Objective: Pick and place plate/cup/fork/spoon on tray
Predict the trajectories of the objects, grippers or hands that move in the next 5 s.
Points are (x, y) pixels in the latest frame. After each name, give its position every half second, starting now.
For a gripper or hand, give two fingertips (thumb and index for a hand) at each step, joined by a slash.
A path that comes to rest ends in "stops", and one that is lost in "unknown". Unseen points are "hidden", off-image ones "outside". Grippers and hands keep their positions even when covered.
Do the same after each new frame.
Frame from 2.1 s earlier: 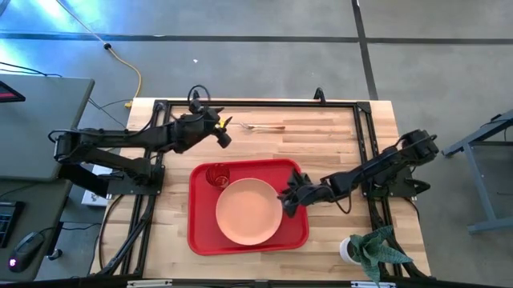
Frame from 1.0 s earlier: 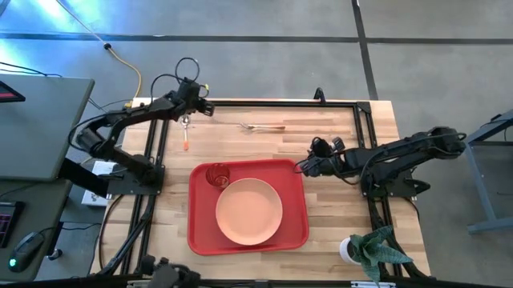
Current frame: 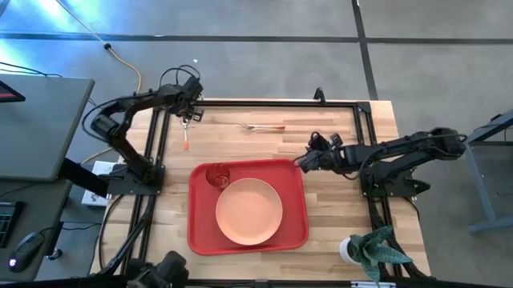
spoon with orange handle: (185, 133) (185, 133) (185, 133) (184, 134) (200, 128) (201, 128) (202, 128) (203, 127) (214, 127) (242, 135) (261, 156)
robot's left gripper: (179, 112)/(186, 114) (183, 113)/(190, 116) (183, 114)/(189, 118) (183, 118)/(186, 121) (186, 122)/(186, 122) (193, 111)/(195, 113) (190, 127)/(194, 132) (198, 130)/(198, 131) (207, 123)/(207, 123) (241, 125)/(241, 125) (261, 151)/(261, 151)
robot's right gripper: (306, 147)/(310, 144) (301, 145)/(306, 142) (301, 147)/(305, 143) (301, 147)/(305, 144) (301, 148)/(305, 144) (301, 148)/(305, 144) (300, 149)/(304, 145) (299, 149)/(303, 145) (295, 148)/(299, 145) (289, 147)/(293, 144) (284, 143)/(288, 140)

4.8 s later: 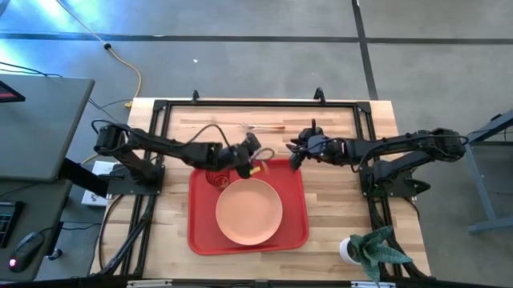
spoon with orange handle: (257, 154) (268, 160) (276, 170) (281, 176) (282, 175) (283, 176) (283, 176) (283, 177) (286, 182) (293, 195) (296, 204)
robot's left gripper: (257, 145)/(257, 145) (271, 156)/(271, 156) (277, 163)/(277, 163) (287, 174)/(286, 174) (289, 170)/(288, 169) (292, 166)/(291, 166) (294, 168)/(294, 168) (295, 172)/(295, 172) (289, 168)/(288, 171) (265, 164)/(266, 171) (236, 150)/(238, 157)
robot's right gripper: (287, 145)/(290, 141) (282, 143)/(285, 140) (279, 137)/(282, 134) (284, 138)/(287, 134) (292, 144)/(296, 140) (291, 155)/(294, 150) (290, 157)/(291, 156) (293, 158)/(293, 158) (302, 153)/(302, 153) (289, 179)/(289, 179) (295, 188)/(295, 188)

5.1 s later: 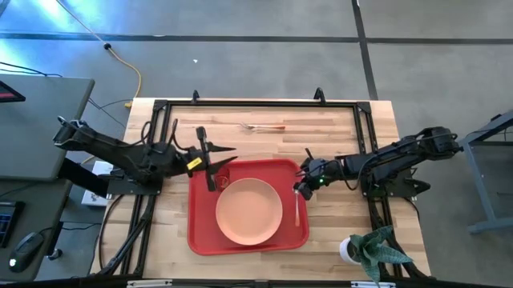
fork with orange handle: (262, 126) (262, 126) (262, 126) (262, 126) (262, 126) (262, 120) (275, 123) (288, 124) (289, 121) stops
robot's left gripper: (236, 150)/(237, 156) (241, 144)/(243, 150) (243, 140)/(245, 146) (243, 139)/(244, 144) (241, 140)/(242, 144) (238, 133)/(240, 137) (235, 114)/(239, 117) (271, 115)/(274, 119) (272, 108)/(274, 110) (269, 102)/(273, 105) (270, 101)/(273, 104)
robot's right gripper: (295, 188)/(295, 188) (291, 183)/(293, 177) (285, 151)/(290, 143) (277, 129)/(282, 121) (280, 132)/(283, 127) (281, 130)/(281, 130) (299, 131)/(300, 131) (302, 133)/(302, 133) (305, 129)/(305, 129) stops

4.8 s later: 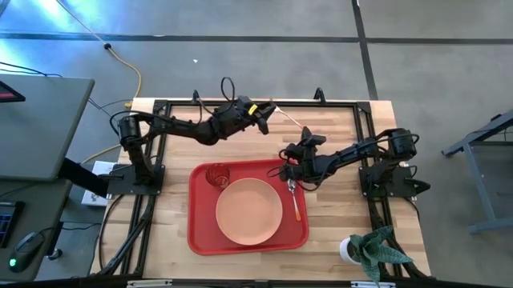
fork with orange handle: (290, 118) (286, 119) (280, 135) (283, 166) (286, 197) (286, 204) stops
robot's left gripper: (272, 103)/(276, 107) (271, 103)/(271, 104) (273, 110)/(273, 111) (284, 154)/(284, 154) (294, 175)/(294, 175) (288, 174)/(289, 176) (269, 162)/(270, 168) (215, 144)/(215, 147) (209, 143)/(209, 143) (203, 140)/(203, 140) (207, 156)/(207, 156)
robot's right gripper: (304, 128)/(304, 128) (301, 132)/(301, 132) (285, 154)/(290, 148) (307, 154)/(311, 144) (307, 163)/(311, 156) (307, 160)/(311, 152) (323, 151)/(326, 142) (333, 162)/(333, 161) (323, 162)/(323, 162) stops

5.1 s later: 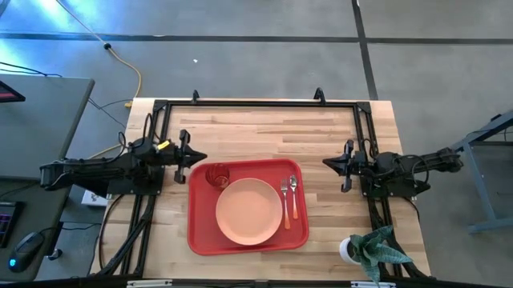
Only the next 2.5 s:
human hand: outside outside outside (9, 245)/(22, 251) (16, 239)/(30, 246) (22, 234)/(38, 241)
robot's left gripper: (207, 156)/(207, 156) (195, 166)/(195, 166) (200, 169)/(200, 169) stops

